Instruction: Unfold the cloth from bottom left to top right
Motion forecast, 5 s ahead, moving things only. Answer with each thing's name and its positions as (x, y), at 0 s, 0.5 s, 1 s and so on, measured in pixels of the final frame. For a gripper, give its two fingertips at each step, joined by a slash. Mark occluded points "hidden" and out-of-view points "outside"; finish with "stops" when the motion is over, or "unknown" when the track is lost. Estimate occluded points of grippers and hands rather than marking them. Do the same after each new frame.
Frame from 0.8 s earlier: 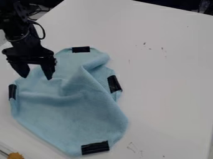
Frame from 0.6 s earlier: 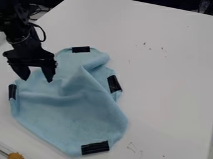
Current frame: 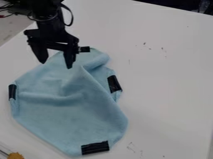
light blue cloth with black taped corners: (71, 101) (71, 101) (71, 101) (71, 101) (71, 101) (71, 101) (71, 100) (79, 98) (87, 97) (95, 96) (102, 94)
black robot gripper: (43, 63)/(69, 68) (80, 66)/(106, 72) (100, 69)/(124, 75) (107, 73)/(130, 79) (106, 79)/(128, 83) (110, 79)/(125, 81) (117, 79)/(122, 79) (138, 74)/(144, 75) (144, 74)/(157, 74) (150, 74)/(171, 74) (157, 63)/(182, 70)

